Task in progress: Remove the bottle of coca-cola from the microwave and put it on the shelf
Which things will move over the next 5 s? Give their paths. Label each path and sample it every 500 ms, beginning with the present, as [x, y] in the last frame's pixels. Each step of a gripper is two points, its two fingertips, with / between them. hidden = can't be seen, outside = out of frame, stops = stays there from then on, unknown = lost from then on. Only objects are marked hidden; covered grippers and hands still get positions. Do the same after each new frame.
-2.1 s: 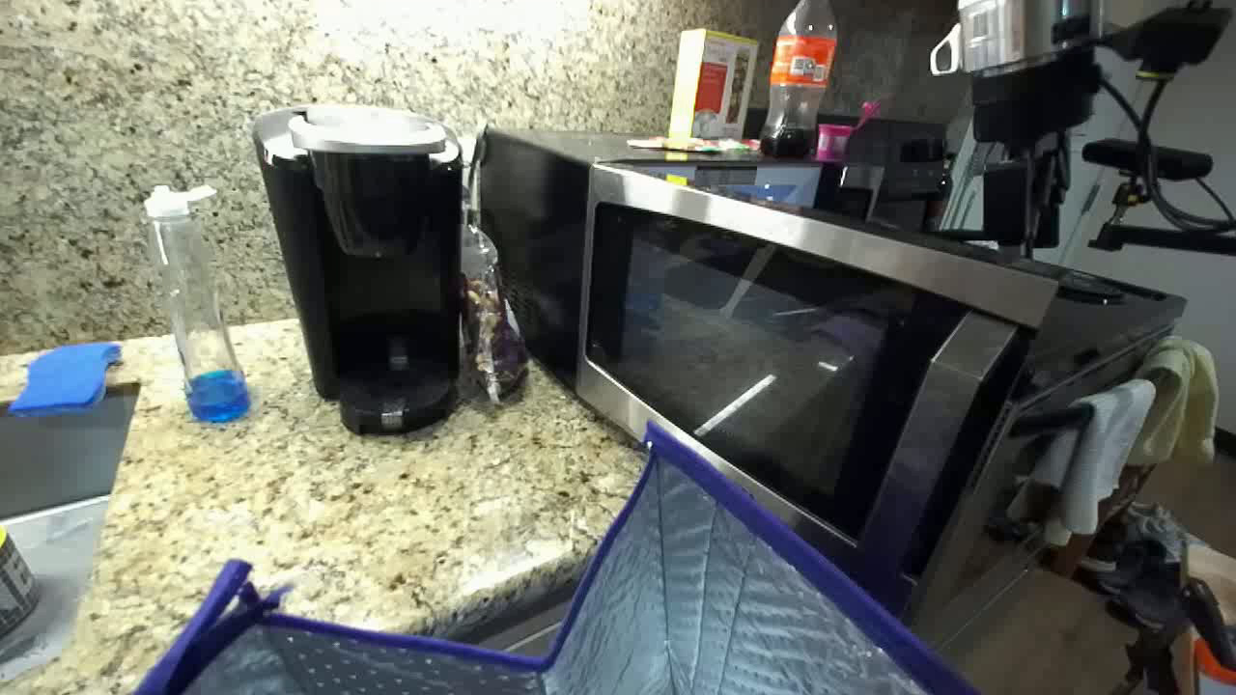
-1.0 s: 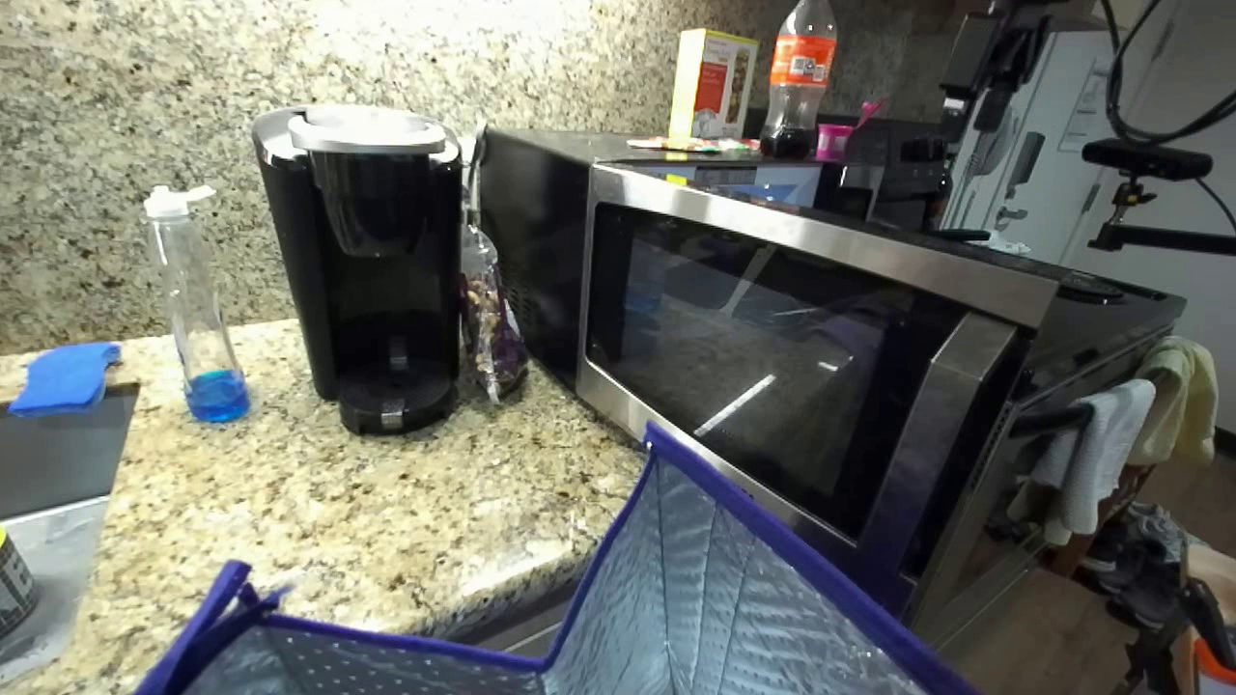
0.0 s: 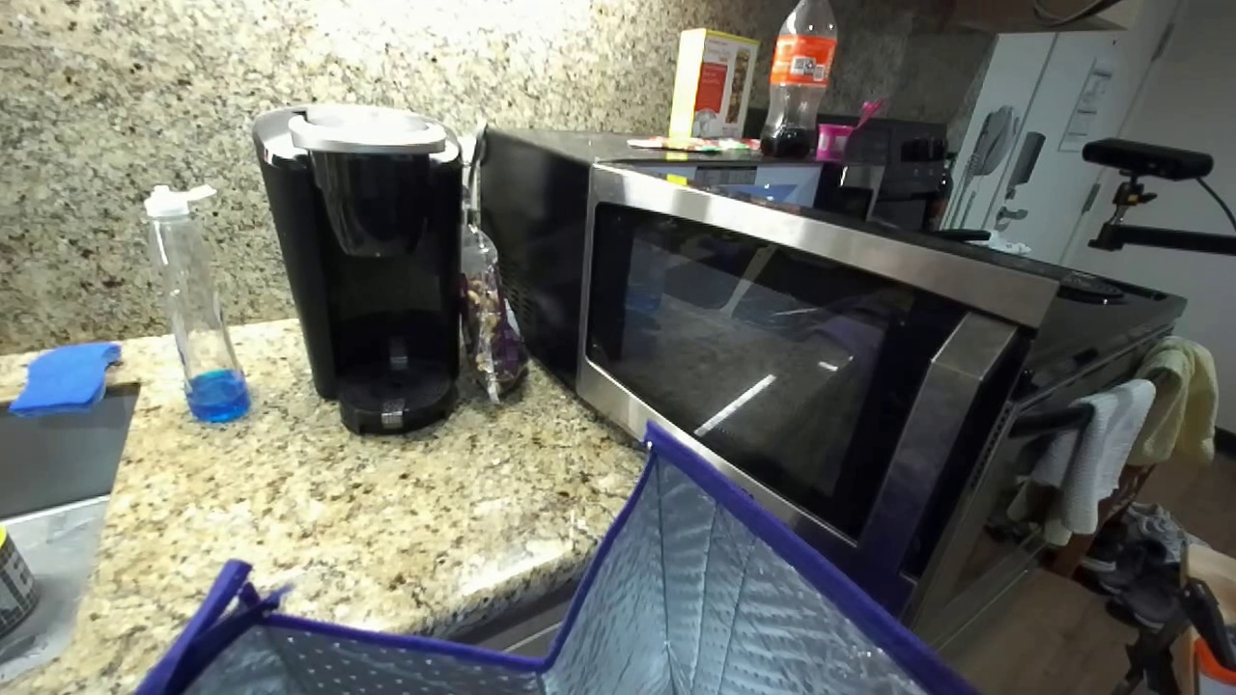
gripper: outside outside outside outside outside [834, 0]/outside [815, 6]/[808, 5] [819, 9]/[802, 7] [828, 6]/outside outside [798, 4]/[769, 3]

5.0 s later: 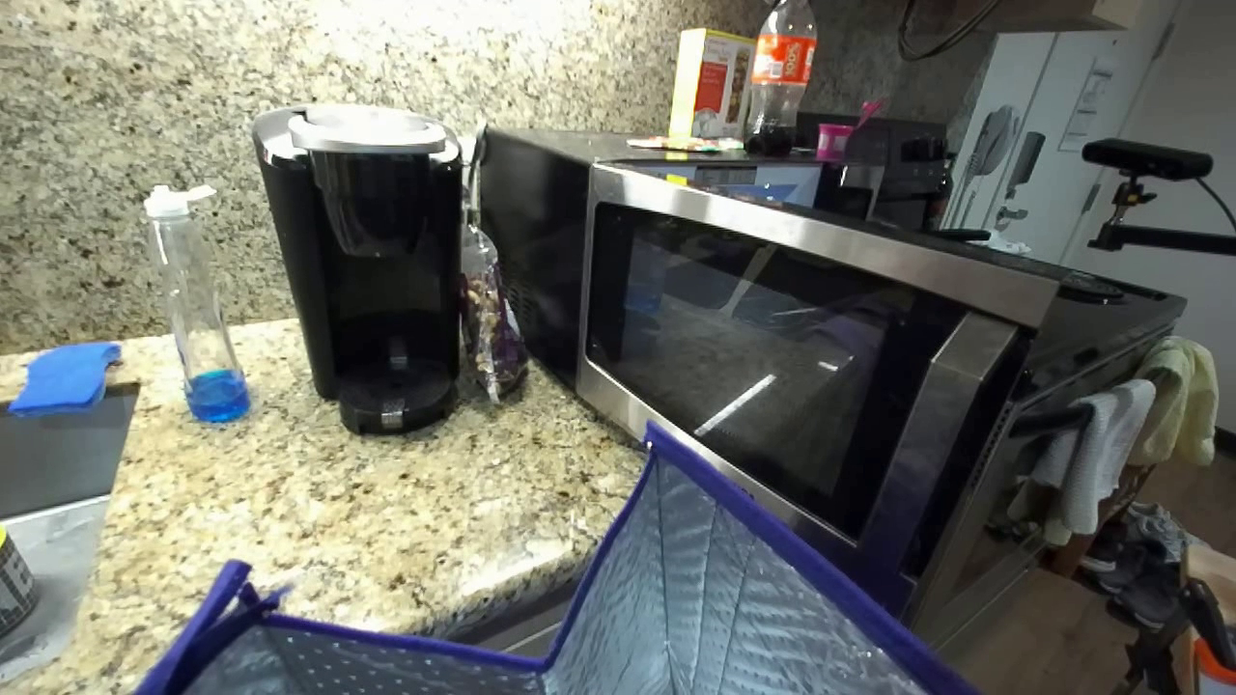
gripper: [798, 4]/[769, 3] [788, 1]/[775, 1] outside outside outside outside outside outside outside/[813, 0] stops

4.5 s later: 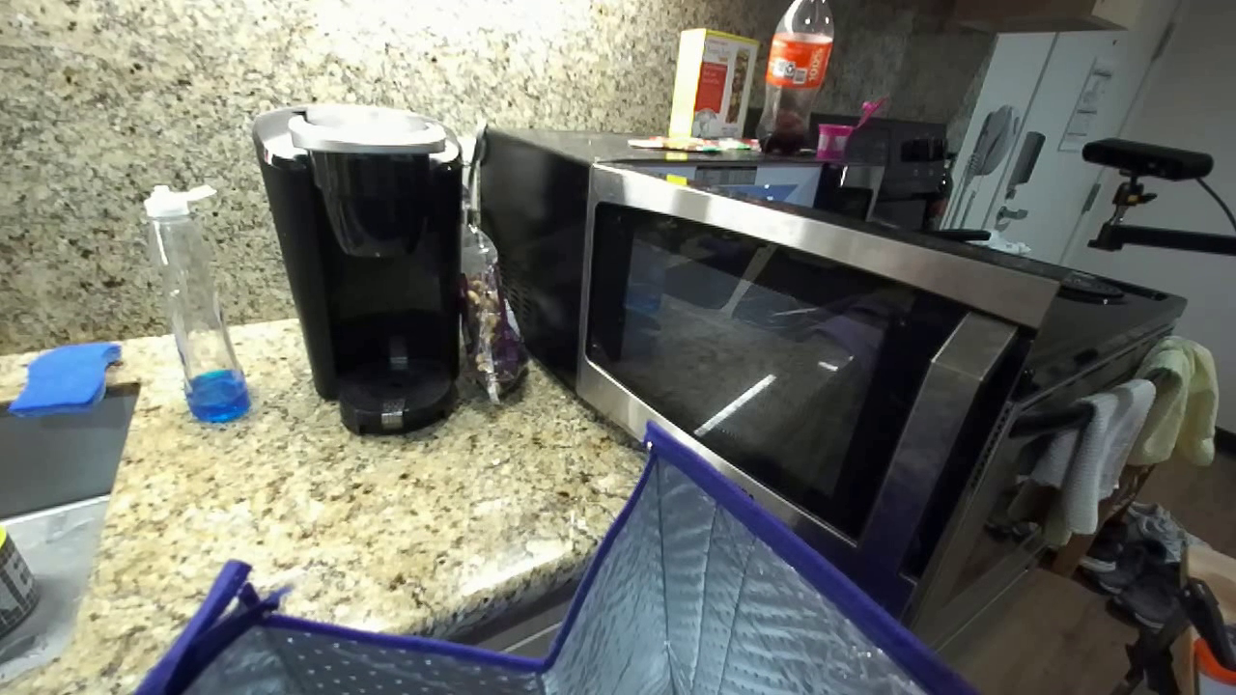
coca-cola bottle with red label: [796, 69] [796, 61] [797, 53] [805, 61] [831, 150] [826, 242] [808, 264] [790, 298] hidden hidden hidden
gripper: outside outside outside outside [840, 65]/[857, 63] [817, 164]/[830, 166] [829, 169]/[842, 171] [827, 208]/[839, 211] [778, 261]/[777, 270] [780, 261]/[774, 272] [784, 249]/[772, 269]

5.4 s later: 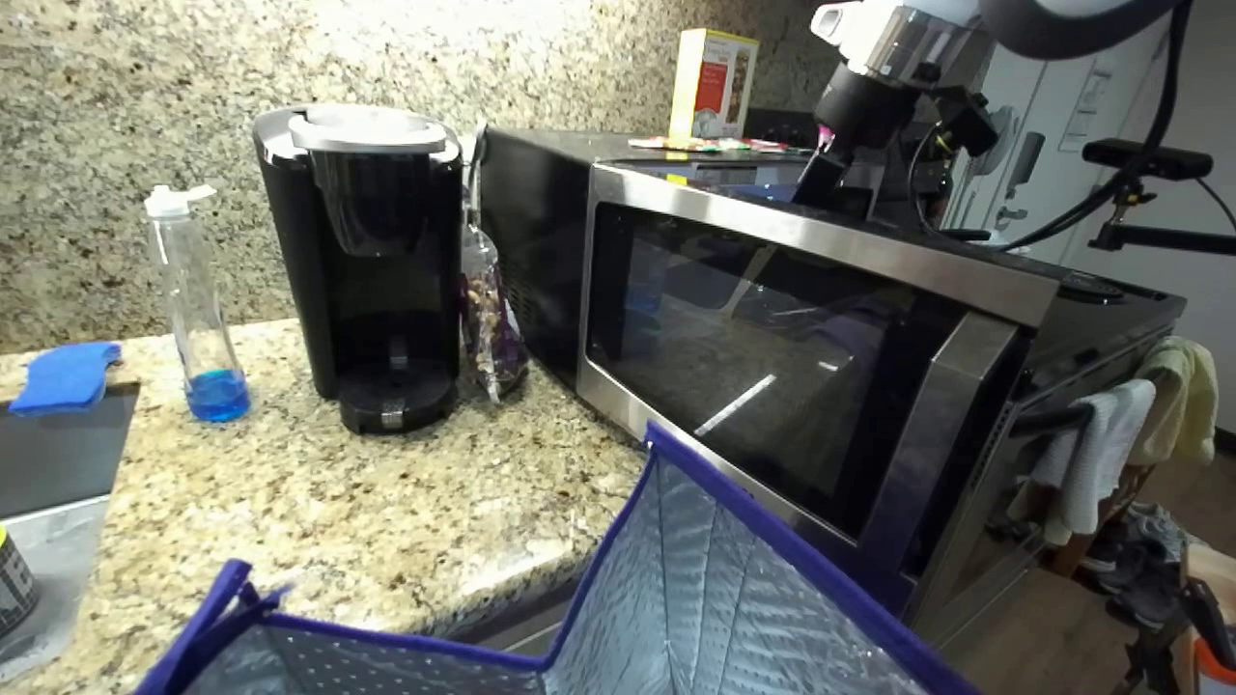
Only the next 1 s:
gripper: [798, 222]/[781, 249] [891, 183]/[878, 202] [1055, 131]/[1062, 131]

